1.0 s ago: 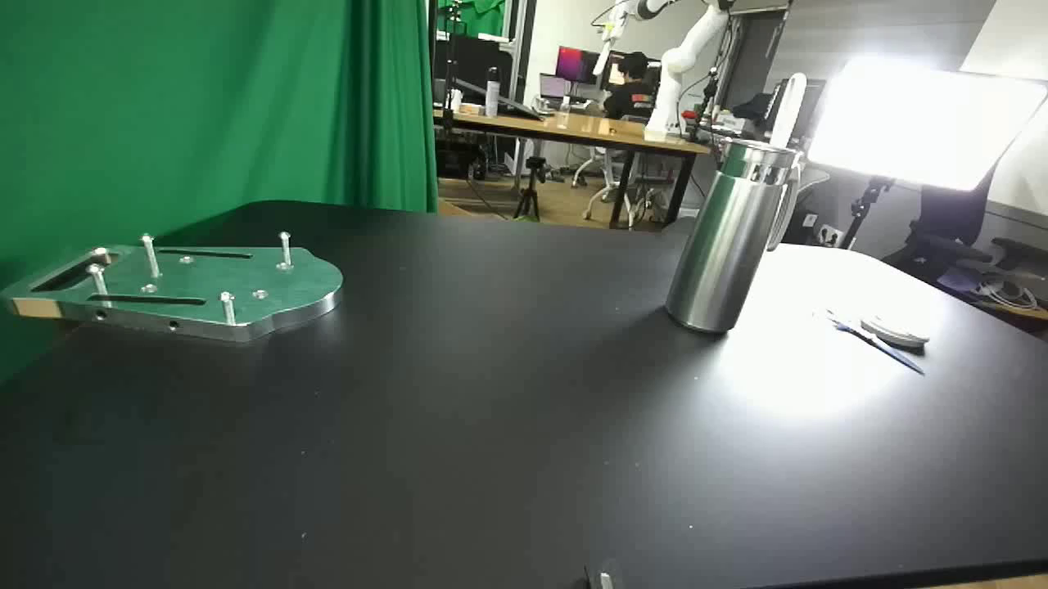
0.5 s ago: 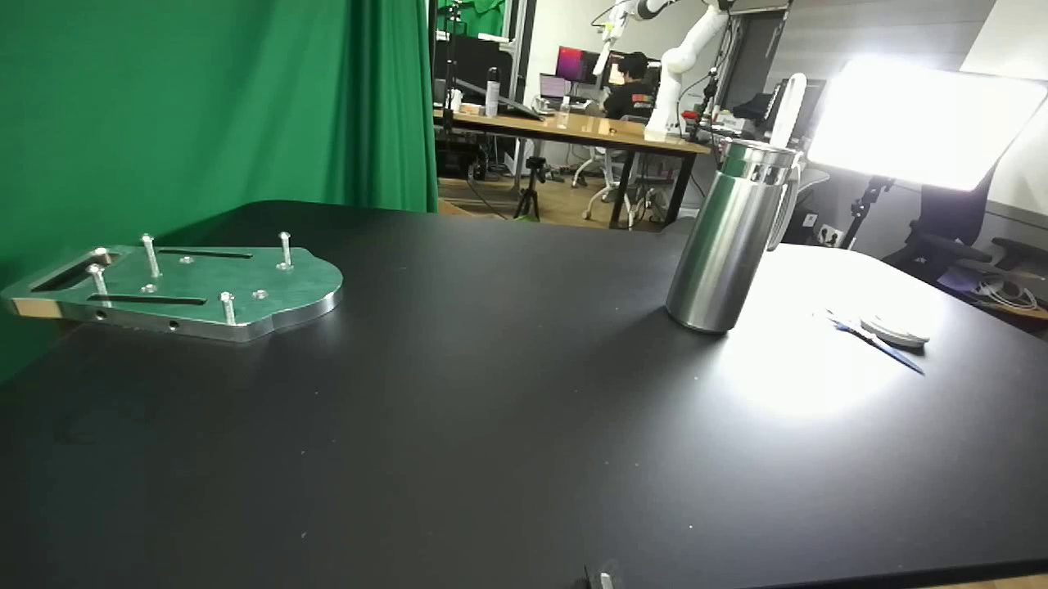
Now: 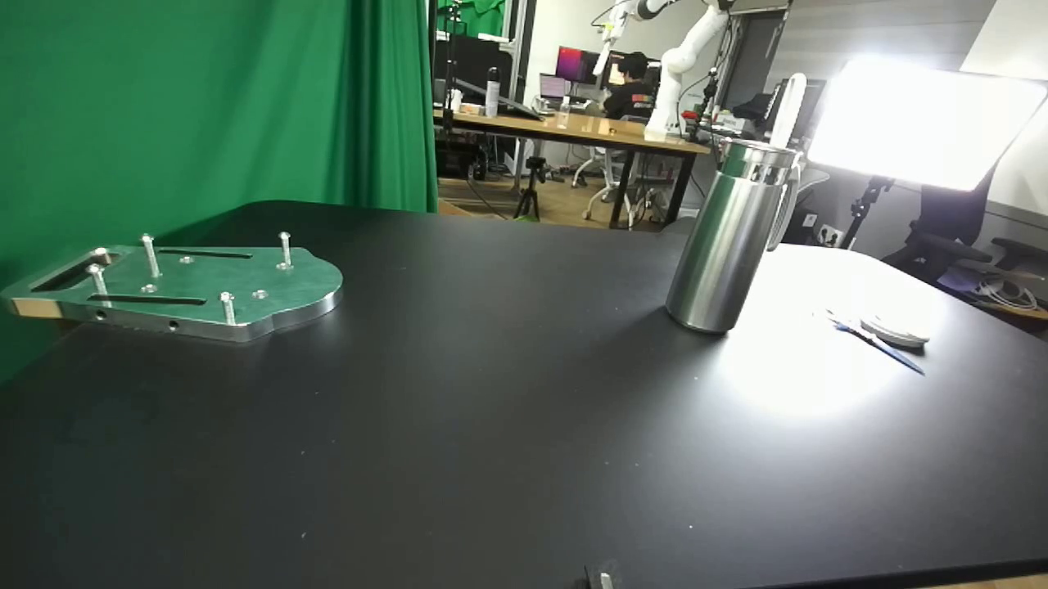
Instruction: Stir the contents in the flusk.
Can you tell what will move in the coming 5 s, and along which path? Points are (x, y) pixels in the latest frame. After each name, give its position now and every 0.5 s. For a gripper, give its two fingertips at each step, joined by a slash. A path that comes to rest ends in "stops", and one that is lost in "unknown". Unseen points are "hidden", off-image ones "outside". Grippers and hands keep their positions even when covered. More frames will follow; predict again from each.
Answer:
stainless steel flask: (732, 237) (732, 237) (732, 237) (732, 237) (732, 237) (738, 238) (745, 239) (758, 244) (763, 247) (773, 251) (787, 255)
long white stirring spoon: (766, 177) (766, 177) (766, 177) (766, 177) (766, 177) (787, 149) (811, 118) (849, 80) (837, 110) (829, 135) (862, 117)
gripper: outside outside (978, 13)/outside (853, 74)/(799, 53) (807, 109)/(767, 96) (802, 108)/(789, 105) (850, 56)/(840, 53) outside (872, 42)/(862, 40) (839, 95)/(830, 94) (918, 12)/(908, 10)

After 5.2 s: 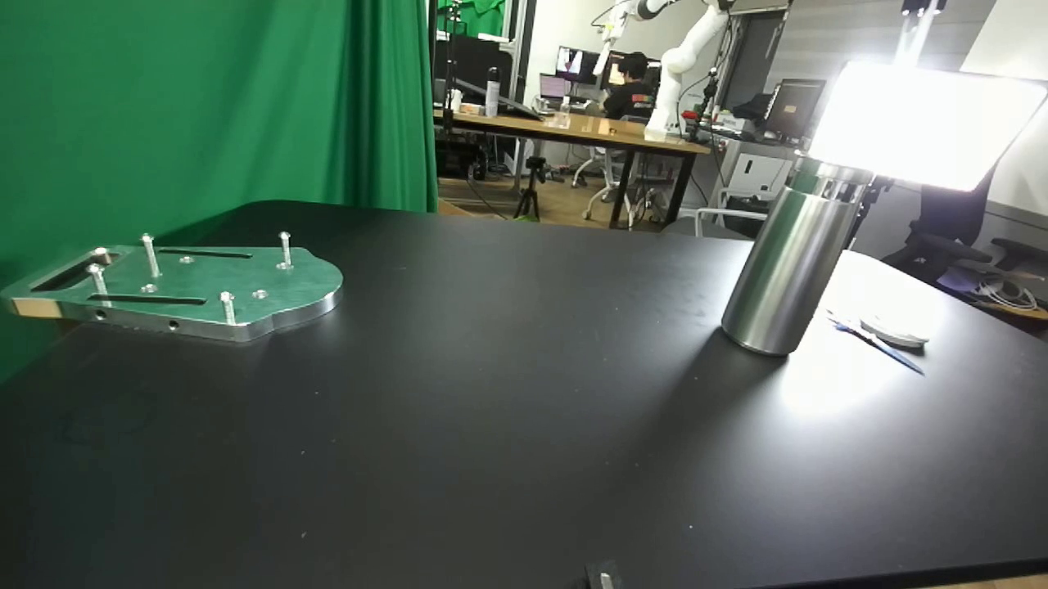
stainless steel flask: (794, 257) (802, 259) (809, 262) stops
long white stirring spoon: (883, 101) (871, 120) (860, 138) (847, 155) (834, 171) (883, 101) (854, 149) (865, 141) (871, 139) (857, 160) (871, 139)
gripper: (924, 13)/(914, 12) (857, 127)/(848, 126) (896, 50)/(887, 49) (900, 60)/(890, 59) (862, 112)/(853, 111) (923, 11)/(914, 9) (867, 120)/(858, 118) (891, 69)/(882, 68) (926, 29)/(917, 28) (865, 126)/(857, 125) (922, 36)/(913, 34)

